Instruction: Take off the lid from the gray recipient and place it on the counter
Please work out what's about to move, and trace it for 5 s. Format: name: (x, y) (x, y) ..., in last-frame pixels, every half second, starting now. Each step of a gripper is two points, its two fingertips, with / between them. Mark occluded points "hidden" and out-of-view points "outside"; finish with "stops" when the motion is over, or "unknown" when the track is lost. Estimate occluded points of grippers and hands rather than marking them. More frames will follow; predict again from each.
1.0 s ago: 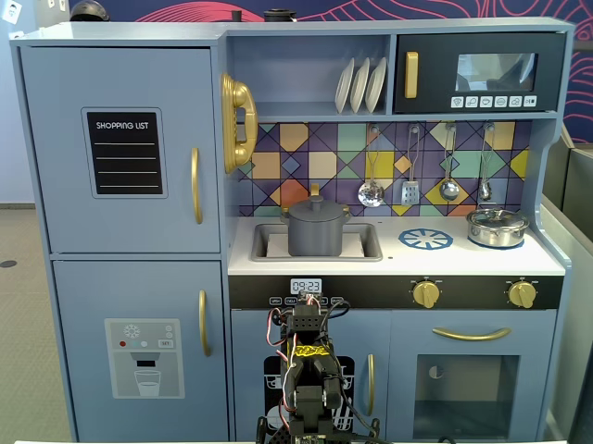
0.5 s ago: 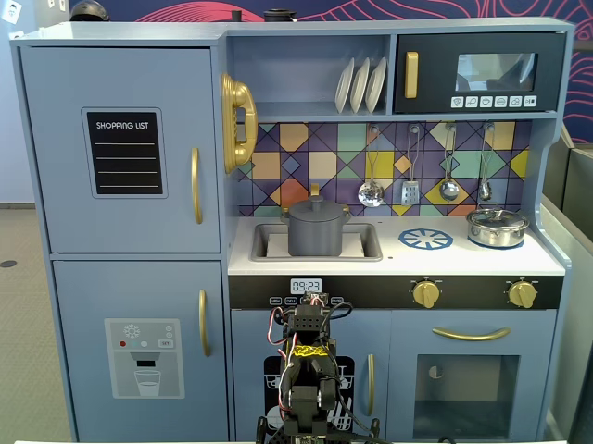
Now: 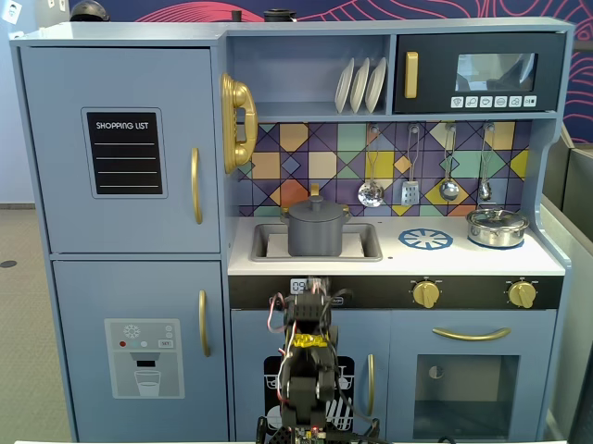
gray pot lid: (316, 209) (316, 209) (316, 209) (316, 209) (316, 209) (316, 209) (316, 209) (323, 200) (353, 202) (400, 222) (416, 240)
black robot gripper: (311, 324)/(320, 324) (306, 215)/(321, 215) (297, 204)/(321, 204) (298, 202)/(322, 202) (301, 200)/(323, 200) (308, 200)/(323, 200) (309, 199)/(322, 199) (316, 191)/(329, 191) (347, 193)/(360, 194) (395, 213)/(407, 216) (410, 230)/(423, 233)

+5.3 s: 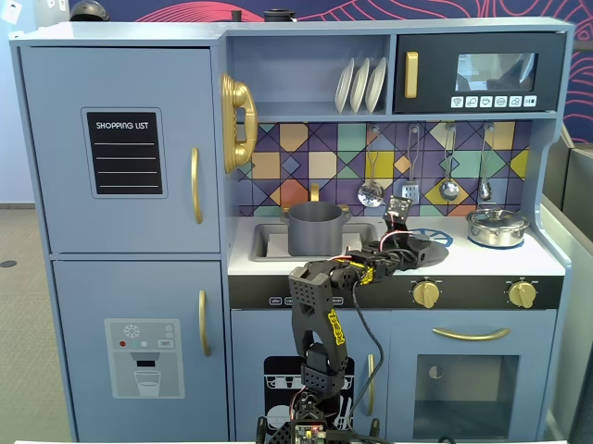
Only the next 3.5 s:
black robot gripper: (414, 240)/(427, 243) (407, 240)/(428, 246) (406, 241)/(433, 247) (386, 227)/(411, 234) (343, 237)/(362, 241) (308, 301)/(318, 302) (307, 333)/(313, 333) (308, 335)/(314, 335)

